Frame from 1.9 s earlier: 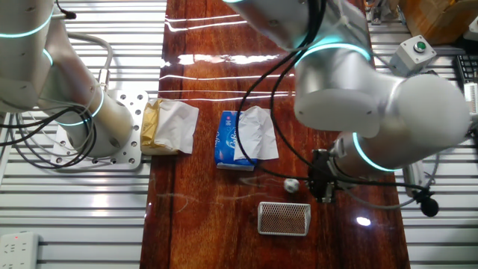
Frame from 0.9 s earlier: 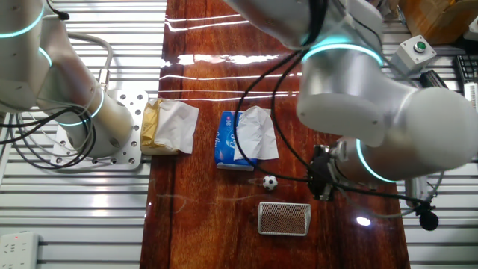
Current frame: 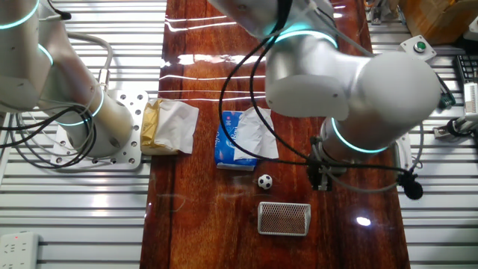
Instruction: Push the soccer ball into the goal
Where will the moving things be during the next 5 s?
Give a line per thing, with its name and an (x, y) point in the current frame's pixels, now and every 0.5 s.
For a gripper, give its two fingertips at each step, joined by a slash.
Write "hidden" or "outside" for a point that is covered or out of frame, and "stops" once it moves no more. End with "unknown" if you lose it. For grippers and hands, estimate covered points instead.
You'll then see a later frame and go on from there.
gripper: (311, 177)/(311, 177) (319, 175)/(319, 175) (318, 175)/(318, 175) (318, 175)/(318, 175) (319, 175)/(319, 175) (311, 171)/(311, 171) (292, 170)/(292, 170) (276, 164)/(276, 164) (267, 168)/(267, 168) (262, 169)/(262, 169) (254, 170)/(254, 170)

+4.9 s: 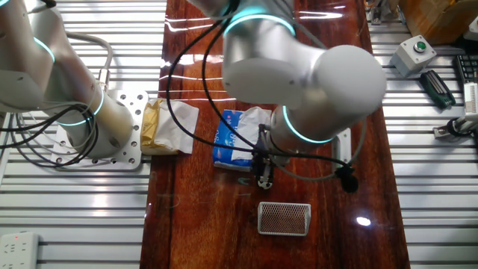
small soccer ball: (265, 182) (265, 182) (271, 183) (280, 185) (295, 187) (309, 190) (324, 191) (335, 191) stops
gripper: (254, 170)/(254, 170) (255, 174)/(255, 174) (257, 179)/(257, 179) (265, 189)/(265, 189) (267, 192)/(267, 192) (273, 184)/(273, 184) (283, 177)/(283, 177) (285, 176)/(285, 176) (292, 176)/(292, 176) (312, 177)/(312, 177) (323, 179)/(323, 179)

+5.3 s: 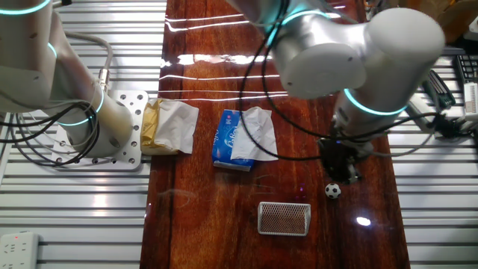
small soccer ball: (332, 191) (332, 191) (332, 191) (332, 191) (332, 191) (332, 191) (332, 191) (332, 191) (332, 191) (331, 195) (322, 193)

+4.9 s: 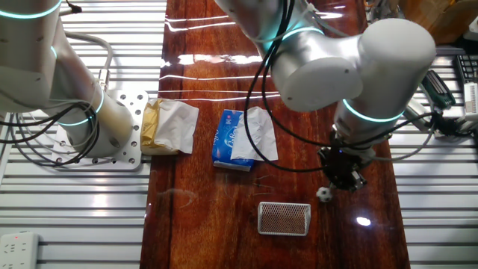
small soccer ball: (324, 194) (314, 190) (302, 190) (301, 190) (301, 190) (304, 190) (305, 190) (305, 190) (305, 190) (302, 192) (302, 199)
gripper: (333, 188)/(333, 188) (327, 192)/(327, 192) (321, 194)/(321, 194) (317, 186)/(317, 186) (319, 183)/(319, 183) (321, 181)/(321, 181) (319, 181)/(319, 181) (317, 181)/(317, 181) (312, 183)/(312, 183) (310, 182)/(310, 184) (304, 180)/(304, 187)

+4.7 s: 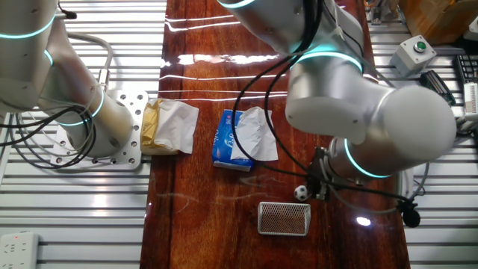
small soccer ball: (302, 193) (302, 203) (302, 209) stops
gripper: (309, 183)/(309, 184) (305, 178)/(304, 190) (308, 167)/(304, 200) (311, 162)/(305, 200) (311, 160)/(305, 197) (310, 161)/(310, 194) (304, 174)/(308, 188) (305, 186)/(305, 186) (308, 193)/(308, 193) (312, 197)/(312, 197) (310, 198)/(310, 198)

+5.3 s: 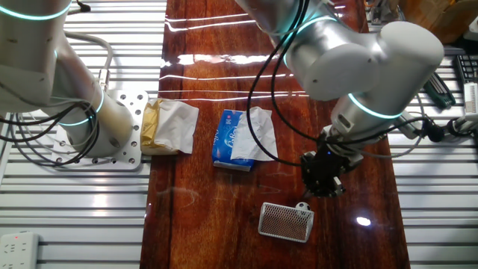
gripper: (308, 198)/(308, 198) (304, 199)/(304, 199) (305, 199)/(305, 199) (303, 196)/(307, 201) (297, 184)/(314, 210) (297, 177)/(317, 213) (306, 183)/(311, 205) (310, 190)/(310, 194) (312, 195)/(312, 195) stops

